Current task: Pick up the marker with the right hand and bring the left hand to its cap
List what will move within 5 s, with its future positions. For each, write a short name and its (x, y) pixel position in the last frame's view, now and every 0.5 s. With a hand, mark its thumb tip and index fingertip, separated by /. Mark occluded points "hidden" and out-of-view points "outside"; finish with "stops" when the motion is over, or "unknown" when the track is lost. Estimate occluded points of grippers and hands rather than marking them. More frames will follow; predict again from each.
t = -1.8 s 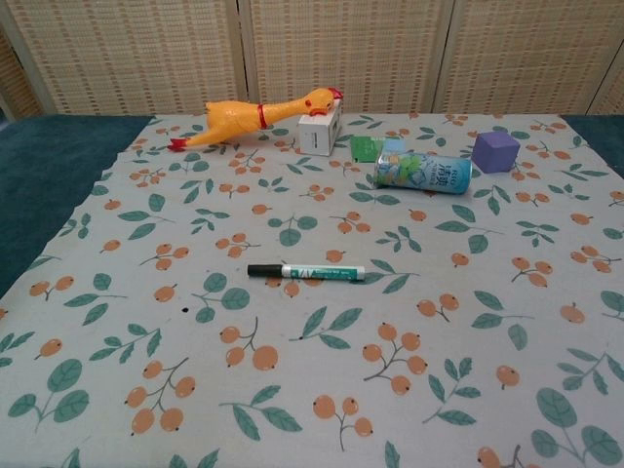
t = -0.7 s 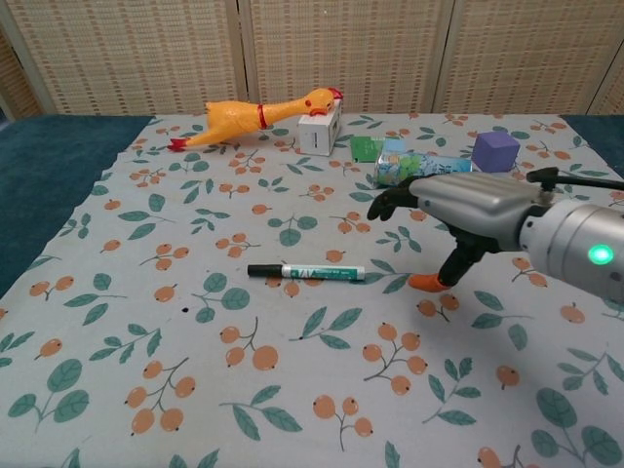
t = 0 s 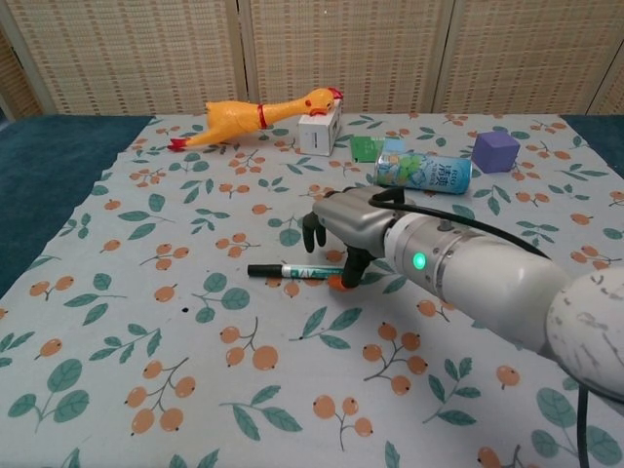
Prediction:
green and white marker: (321, 272) (320, 274) (321, 280) (313, 280) (317, 277) (336, 234) (305, 224) (285, 225) (282, 226) (273, 229) (269, 232)
black marker cap: (264, 270) (263, 272) (264, 277) (260, 296) (259, 281) (277, 225) (244, 225) (222, 224) (221, 224) (212, 224) (208, 228)
left robot hand: outside outside outside outside outside outside (53, 237)/(104, 169) (154, 227)/(176, 199) (169, 236)/(188, 209) (190, 237)/(204, 217) (202, 236)/(214, 219)
right robot hand: (329, 281)/(310, 251) (326, 289)/(312, 264) (326, 292)/(317, 272) (323, 287)/(314, 274) (323, 288)/(316, 269) (339, 245)/(335, 225) (309, 235)/(303, 216) (288, 237)/(283, 217) (283, 237)/(280, 218) (274, 239)/(271, 220) (271, 243)/(268, 224)

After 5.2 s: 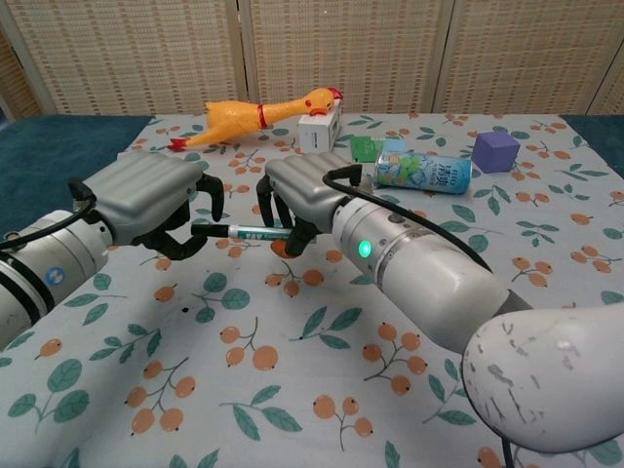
green and white marker: (270, 234) (269, 234) (267, 235) (266, 235) (265, 234) (264, 237) (265, 237) (268, 239) (282, 249) (328, 265) (335, 272)
black marker cap: (210, 230) (209, 230) (207, 231) (206, 231) (205, 227) (204, 227) (205, 224) (201, 230) (192, 231) (193, 263) (213, 259)
left robot hand: (204, 236)/(216, 219) (205, 235)/(216, 220) (206, 235)/(214, 223) (206, 237)/(216, 223) (205, 235)/(214, 220) (204, 234)/(210, 224) (205, 232)/(212, 220) (201, 236)/(207, 224) (191, 237)/(198, 226) (185, 273)/(200, 247) (141, 261)/(176, 181)
right robot hand: (272, 245)/(269, 226) (272, 245)/(269, 226) (270, 247)/(267, 227) (269, 247)/(266, 228) (267, 245)/(265, 227) (266, 249)/(264, 229) (267, 249)/(265, 229) (275, 251)/(272, 232) (290, 260)/(288, 241) (342, 277)/(329, 247) (411, 272)/(366, 198)

